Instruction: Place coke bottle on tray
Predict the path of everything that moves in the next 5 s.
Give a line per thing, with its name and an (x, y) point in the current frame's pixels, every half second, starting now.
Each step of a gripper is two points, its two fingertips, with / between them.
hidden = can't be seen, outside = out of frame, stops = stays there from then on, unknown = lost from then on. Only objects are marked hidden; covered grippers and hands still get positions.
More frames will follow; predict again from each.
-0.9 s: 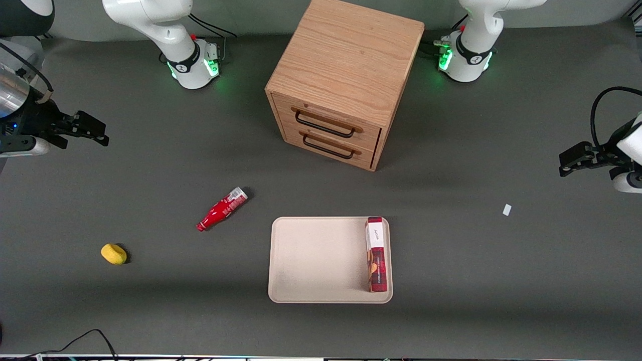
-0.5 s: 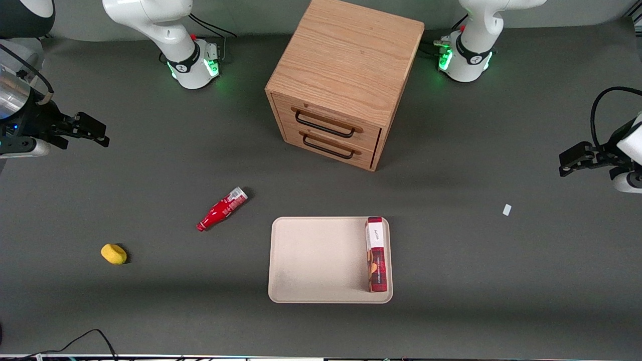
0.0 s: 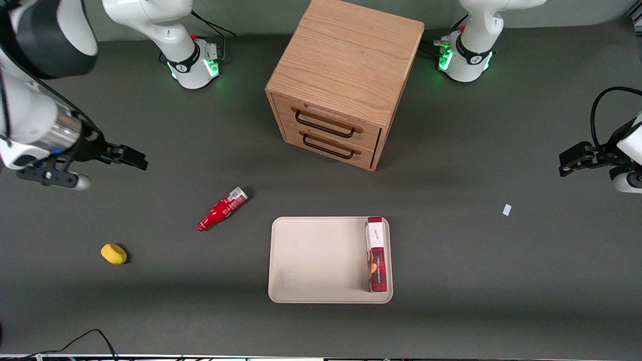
red coke bottle: (223, 209) (223, 209) (223, 209) (223, 210) (223, 211) (215, 217) (215, 237) (237, 253) (261, 256) (285, 259) (291, 259)
gripper: (110, 160)/(143, 165) (167, 181)/(191, 197) (205, 190)/(221, 208) (215, 198)/(229, 216) (221, 205)/(229, 216) (213, 212)/(223, 222) (189, 231)/(205, 238) (252, 259)/(269, 259) (274, 257)/(290, 255) (278, 259)/(295, 257) (272, 261)/(298, 259)

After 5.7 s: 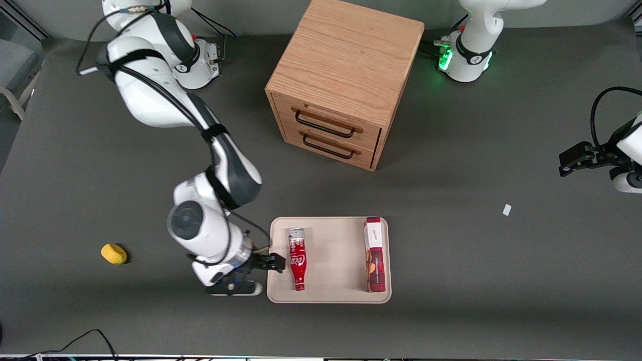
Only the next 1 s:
red coke bottle: (297, 258) (308, 256) (319, 256)
gripper: (249, 270)/(278, 270) (149, 256)/(180, 254) (103, 205)/(136, 206)

